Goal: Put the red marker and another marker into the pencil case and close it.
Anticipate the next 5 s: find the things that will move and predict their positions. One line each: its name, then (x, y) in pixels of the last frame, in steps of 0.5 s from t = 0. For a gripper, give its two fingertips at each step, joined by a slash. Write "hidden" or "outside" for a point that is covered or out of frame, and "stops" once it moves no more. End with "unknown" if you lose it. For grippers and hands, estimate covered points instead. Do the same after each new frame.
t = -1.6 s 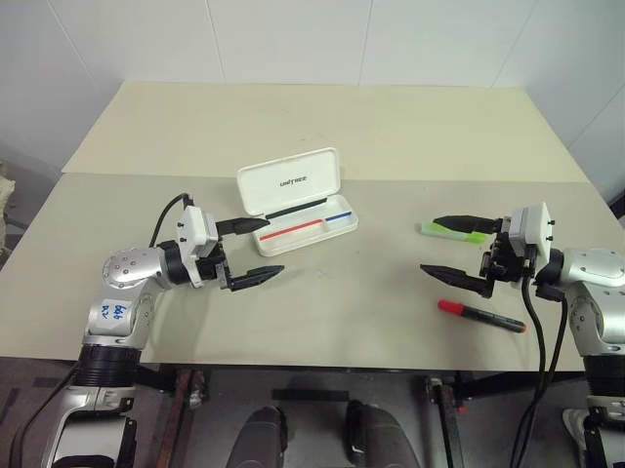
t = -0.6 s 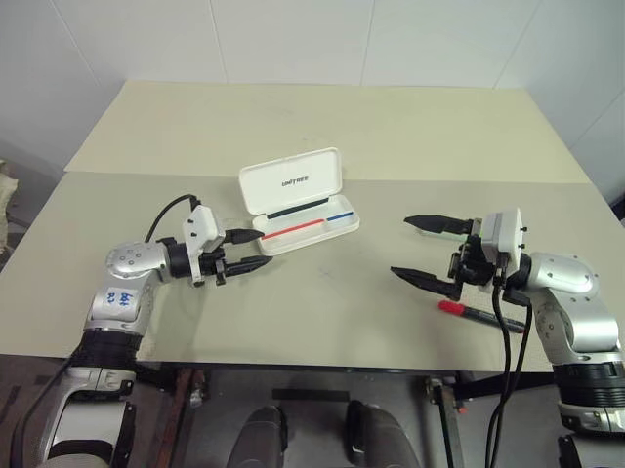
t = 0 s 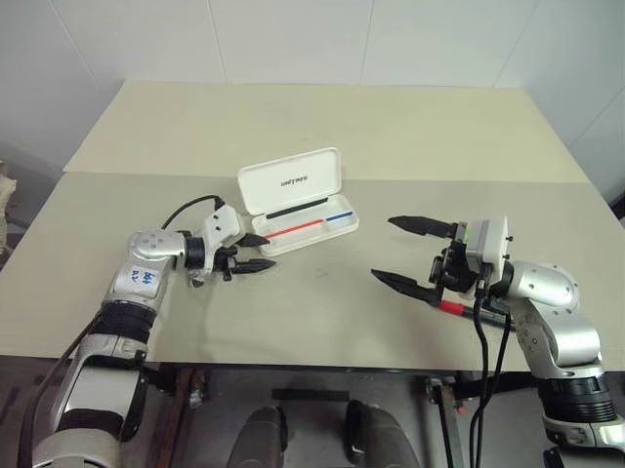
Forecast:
white pencil case: (297, 202) (296, 203) (296, 205) (306, 214) (325, 238) (330, 244) (332, 248) (332, 248) (329, 248) stops
left gripper: (270, 242)/(276, 262) (278, 246)/(282, 260) (283, 249)/(287, 258) (286, 256)/(288, 263) (295, 280)/(296, 289) (298, 286)/(299, 297) (306, 287)/(305, 316) (302, 258)/(298, 293) (262, 251)/(256, 289) (246, 241)/(241, 281) (242, 242)/(238, 281)
right gripper: (387, 220)/(370, 270) (385, 218)/(368, 270) (383, 215)/(368, 269) (386, 212)/(371, 267) (386, 215)/(374, 271) (389, 226)/(380, 281) (388, 223)/(378, 279) (413, 247)/(408, 299) (464, 270)/(457, 309) (477, 288)/(474, 325) (466, 306)/(464, 320)

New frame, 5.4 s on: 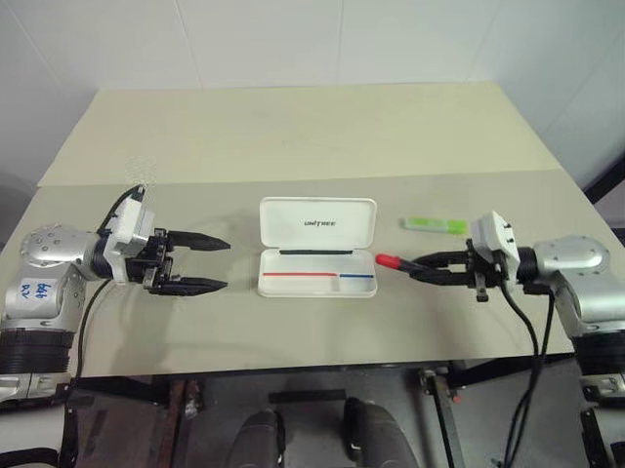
red-capped black marker: (419, 270) (339, 260) (314, 255) (318, 261) (321, 268) (317, 259) stops
green highlighter: (436, 225) (441, 227) (436, 224) (436, 224) hidden (436, 223) (436, 223) (437, 223) (434, 225) (430, 231) (422, 235)
left gripper: (231, 247)/(228, 284) (224, 254)/(222, 292) (234, 255)/(234, 292) (240, 254)/(241, 291) (245, 254)/(247, 291) (261, 244)/(263, 283) (263, 238)/(265, 278) (258, 232)/(263, 273) (255, 231)/(260, 273) (252, 234)/(256, 276) (253, 236)/(257, 277)
right gripper: (411, 261)/(409, 276) (336, 253)/(334, 268) (310, 249)/(310, 261) (301, 237)/(306, 272) (333, 232)/(346, 283) (412, 204)/(410, 241) (431, 211)/(423, 245) (438, 205)/(425, 237) (442, 213)/(428, 238) (440, 226)/(432, 242) (433, 231)/(427, 246)

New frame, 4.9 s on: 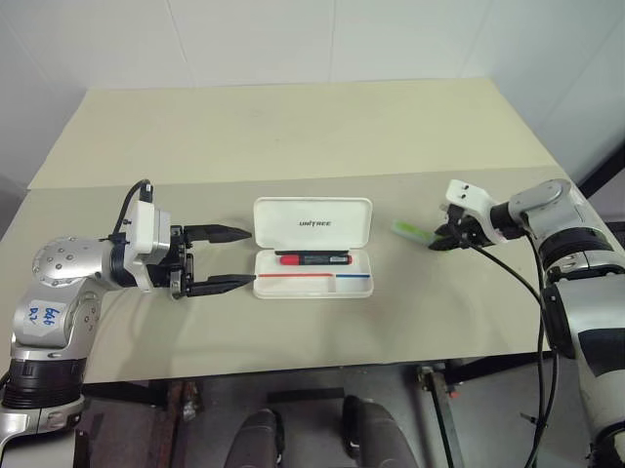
green highlighter: (423, 236) (418, 233) (376, 258) (331, 271) (297, 280) (295, 279) (293, 284) (294, 281) stops
left gripper: (252, 235)/(256, 277) (259, 238)/(261, 279) (260, 245)/(260, 284) (244, 250)/(245, 287) (230, 252)/(233, 289) (229, 249)/(232, 285) (229, 248)/(233, 284) (231, 250)/(235, 286) (204, 251)/(217, 283) (147, 263)/(177, 278) (159, 287)/(193, 286)
right gripper: (434, 232)/(428, 247) (429, 228)/(426, 245) (389, 253)/(387, 274) (344, 264)/(343, 284) (311, 273)/(311, 292) (307, 270)/(308, 289) (302, 272)/(306, 301) (299, 261)/(306, 301) (336, 223)/(335, 271) (369, 210)/(362, 259) (363, 216)/(361, 264)

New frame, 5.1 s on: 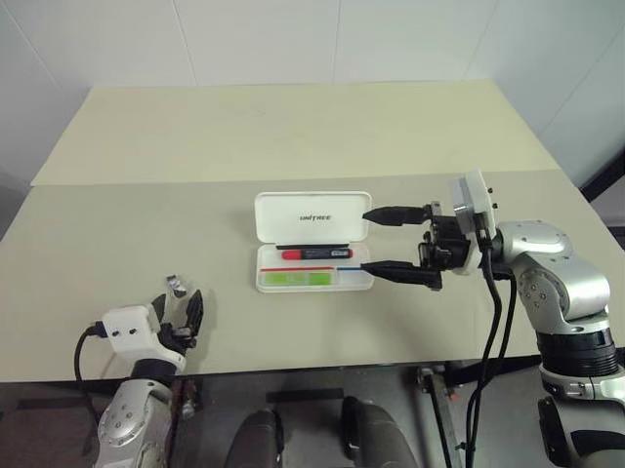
small grey and white eraser: (177, 286) (182, 284) (191, 279) (191, 277) (177, 237) (261, 240) (323, 260) (355, 276) (367, 272) (363, 268) (358, 277)
left gripper: (165, 292)/(199, 289) (162, 287)/(195, 280) (180, 277)/(202, 272) (185, 276)/(196, 271) (173, 235)/(186, 231) (261, 234)/(270, 245) (324, 252)/(329, 266) (358, 270)/(361, 282) (369, 266)/(371, 277) (368, 258)/(371, 274) (371, 247)/(377, 284)
right gripper: (361, 216)/(359, 265) (363, 214)/(362, 264) (366, 215)/(363, 264) (368, 218)/(366, 267) (366, 217)/(363, 267) (397, 215)/(388, 263) (428, 221)/(409, 270) (431, 223)/(409, 273) (431, 228)/(407, 276) stops

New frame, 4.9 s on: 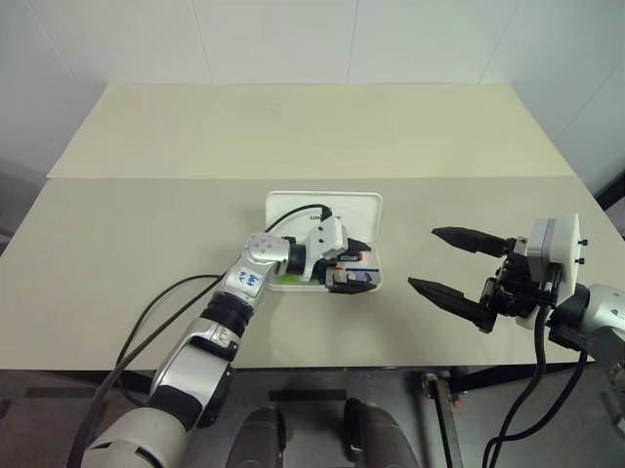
white pencil case: (324, 242) (324, 242) (324, 242) (324, 242) (324, 242) (324, 242) (324, 252) (323, 261) (325, 266) stops
left gripper: (372, 250)/(377, 286) (369, 235)/(375, 278) (268, 205)/(283, 240) (226, 200)/(229, 204) (245, 189)/(247, 194) (267, 202)/(270, 208) (283, 223)/(285, 228) (300, 243)/(301, 247) (315, 258)/(317, 262) (304, 242)/(306, 247) (259, 243)/(264, 253)
right gripper: (431, 231)/(407, 279) (431, 227)/(406, 276) (420, 221)/(401, 268) (414, 214)/(398, 261) (414, 217)/(401, 266) (414, 219)/(399, 269) (413, 220)/(399, 269) (412, 221)/(398, 269) (412, 223)/(395, 271) (412, 221)/(394, 268) (410, 217)/(392, 262)

